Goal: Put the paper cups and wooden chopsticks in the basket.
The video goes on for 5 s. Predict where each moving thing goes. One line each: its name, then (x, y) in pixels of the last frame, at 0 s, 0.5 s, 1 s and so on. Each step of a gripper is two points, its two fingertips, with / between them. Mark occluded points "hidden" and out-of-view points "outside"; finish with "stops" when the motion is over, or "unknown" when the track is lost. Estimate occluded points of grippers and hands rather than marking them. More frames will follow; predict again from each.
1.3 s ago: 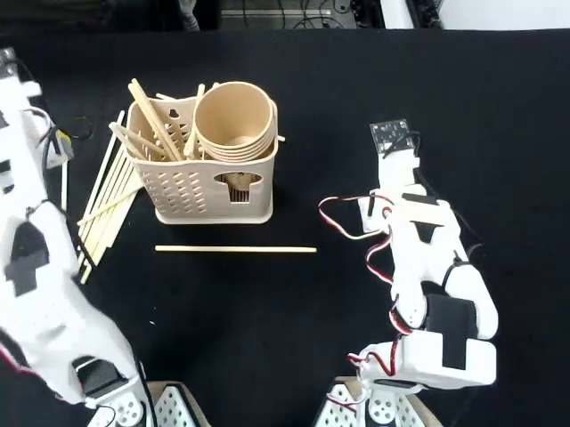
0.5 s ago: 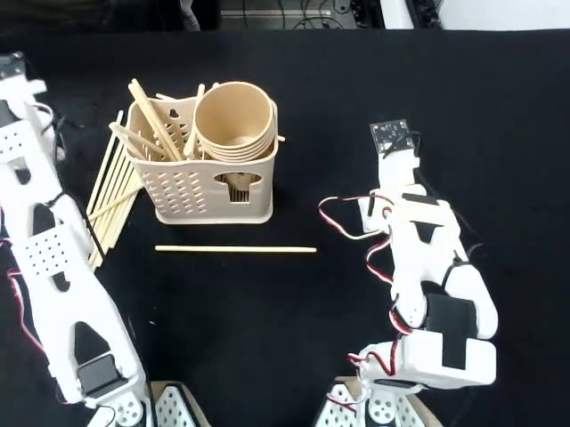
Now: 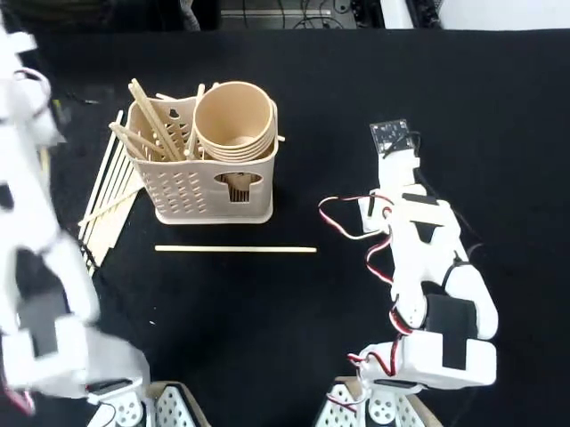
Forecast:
wooden chopstick: (41, 147) (57, 117) (73, 87) (89, 58) (131, 82) (156, 111) (167, 123) stops
wooden chopstick: (101, 174) (101, 174) (101, 174) (101, 174) (101, 174) (101, 174) (99, 174) (85, 172) hidden hidden (43, 105)
left gripper: (37, 109)/(46, 105) (39, 72)/(49, 70) (41, 36)/(52, 35) (43, 0)/(55, 0) (75, 60)/(89, 56) (65, 123)/(85, 118) (73, 155)/(95, 152) (80, 160)/(93, 159) outside outside (7, 64)/(21, 57)

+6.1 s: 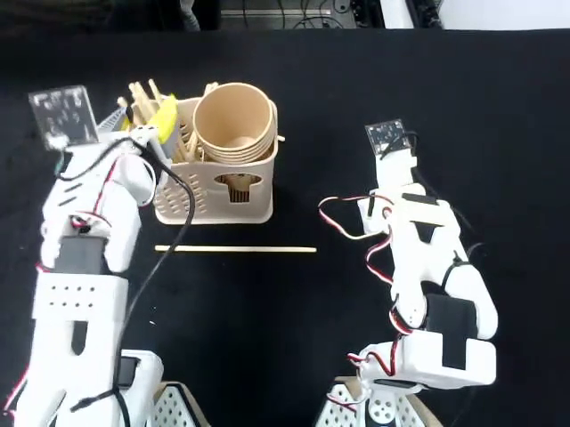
wooden chopstick: hidden (109, 191) (109, 191) (80, 180) (65, 180) (64, 180) (63, 180) hidden hidden hidden (63, 180)
wooden chopstick: hidden (123, 189) (123, 189) (98, 182) (82, 165) (81, 165) (80, 165) hidden hidden hidden (80, 165)
wooden chopstick: hidden (131, 191) (131, 191) (130, 178) stops
wooden chopstick: hidden (117, 203) (117, 203) (98, 197) (71, 187) (75, 189) (79, 190) stops
wooden chopstick: hidden (114, 219) (114, 219) (96, 212) (69, 205) hidden hidden hidden hidden hidden (49, 245)
wooden chopstick: hidden (109, 206) (109, 206) (94, 200) (71, 189) (51, 174) (33, 157) (96, 226) (192, 299) (217, 303) (217, 303)
wooden chopstick: hidden (120, 205) (120, 205) (101, 197) (76, 187) (47, 176) (23, 157) (28, 95) (73, 57) (128, 95) (151, 125)
left gripper: (127, 105)/(172, 95) (37, 158)/(71, 150) (80, 180)/(109, 175) (94, 182)/(109, 182) (70, 185)/(83, 184) (45, 184)/(59, 182) (23, 167)/(38, 162) (20, 96)/(36, 86) (65, 58)/(80, 49) (100, 67)/(119, 58) (52, 98)/(80, 86)

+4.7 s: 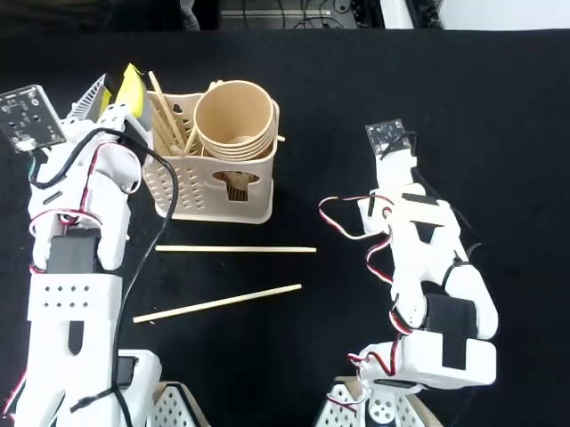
wooden chopstick: hidden (49, 245) (49, 245) (48, 245) (49, 242) (37, 236) (58, 175) (79, 115) (107, 96) (153, 129) (153, 129)
left gripper: (106, 74)/(131, 64) (16, 114)/(46, 101) (0, 200)/(20, 189) (4, 197)/(28, 189) (25, 197)/(47, 190) (24, 197)/(32, 194) (42, 144)/(51, 140) (60, 92)/(70, 87) (72, 72)/(86, 65) (55, 103)/(85, 91) (36, 154)/(59, 145)

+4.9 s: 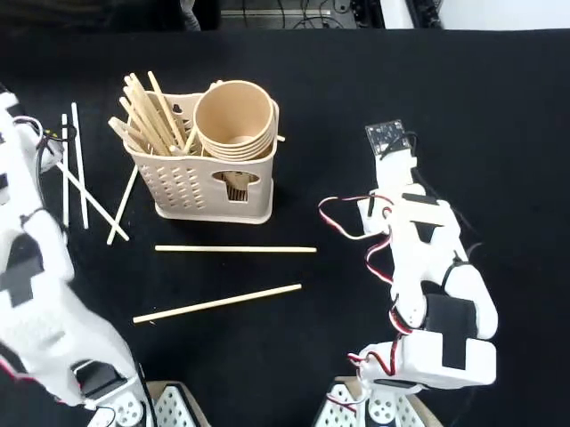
wooden chopstick: (65, 179) (60, 178) hidden (18, 133) (45, 92) (68, 71) (85, 83) (99, 87) (123, 63) (136, 67) (145, 83)
wooden chopstick: (80, 165) (73, 167) hidden (22, 142) (101, 235) (148, 290) stops
wooden chopstick: (83, 190) (83, 189) (86, 200) (46, 156) (59, 98) (73, 69) (90, 80) (102, 85) (126, 62) (140, 67) (156, 83)
left gripper: (34, 153)/(57, 144) (44, 156)/(68, 147) (50, 160)/(59, 156) (0, 112)/(9, 107) (14, 43)/(26, 40) (35, 12)/(47, 9) (65, 37)/(77, 33) (87, 55)/(99, 49) (107, 40)/(119, 35) (129, 60)/(141, 55) (124, 98)/(139, 94)

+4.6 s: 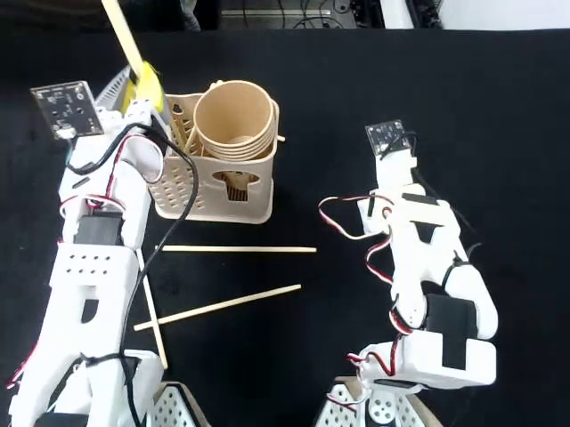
beige plastic basket: (205, 157) (205, 157) (205, 157) (205, 156) (208, 156) (209, 156) (218, 153) stops
stack of paper cups: (235, 123) (235, 123) (235, 123) (236, 122) (238, 121) (240, 121) (250, 118) stops
wooden chopstick: (170, 117) (169, 117) (169, 117) (169, 117) (171, 116) (172, 116) (181, 113) stops
wooden chopstick: (158, 120) (158, 120) (158, 120) (158, 120) (161, 118) (162, 118) (172, 115) stops
wooden chopstick: (138, 69) (147, 87) (155, 104) (163, 118) (166, 117) (167, 117) (177, 113) stops
wooden chopstick: hidden hidden hidden (136, 184) (136, 184) (136, 184) (142, 185) (110, 191) (45, 197) (53, 144) (106, 94)
wooden chopstick: (142, 69) (159, 87) (177, 104) (191, 117) (193, 116) (194, 116) (203, 112) (202, 114) (202, 114) (200, 114) (195, 116)
wooden chopstick: hidden hidden hidden (154, 129) (156, 127) (158, 127) (167, 124) stops
wooden chopstick: hidden hidden hidden (152, 124) (155, 123) (157, 123) (167, 119) stops
left gripper: (133, 66)/(145, 61) (122, 106)/(137, 102) (110, 147)/(129, 143) (104, 179)/(125, 175) (115, 178)/(136, 175) (122, 176)/(142, 175) (138, 175)/(148, 175) (105, 200)/(113, 200) (29, 180)/(37, 176) (30, 120)/(40, 113) (106, 96)/(118, 90)

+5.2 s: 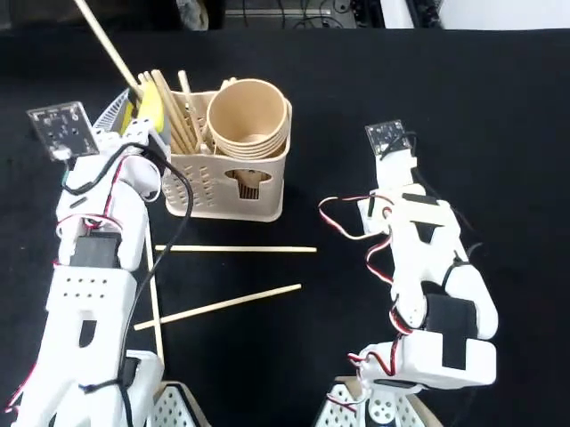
wooden chopstick: (153, 289) (153, 289) (142, 288) (132, 289) (126, 219) (121, 131) (122, 66) (143, 92) (157, 109) (166, 119) (166, 119)
wooden chopstick: (127, 74) (163, 127) stops
wooden chopstick: (217, 307) (217, 307) (217, 307) (226, 304) (231, 303) (235, 302) (239, 301) stops
left gripper: (136, 86)/(150, 81) (78, 165)/(112, 157) (118, 230)/(142, 226) (125, 247)/(137, 247) (115, 183)/(124, 181) (103, 100)/(113, 96) (100, 42)/(111, 36) (116, 90)/(134, 85) (72, 178)/(94, 170) (50, 236)/(73, 227) (59, 251)/(80, 241)
right gripper: (387, 203)/(397, 201) (387, 203)/(397, 201) (387, 203)/(397, 201) (387, 203)/(397, 201) (387, 203)/(397, 201) (387, 203)/(397, 201) (387, 203)/(397, 201) (374, 214)/(383, 210) (309, 268)/(312, 252) (262, 302)/(262, 282) (243, 306)/(242, 292)

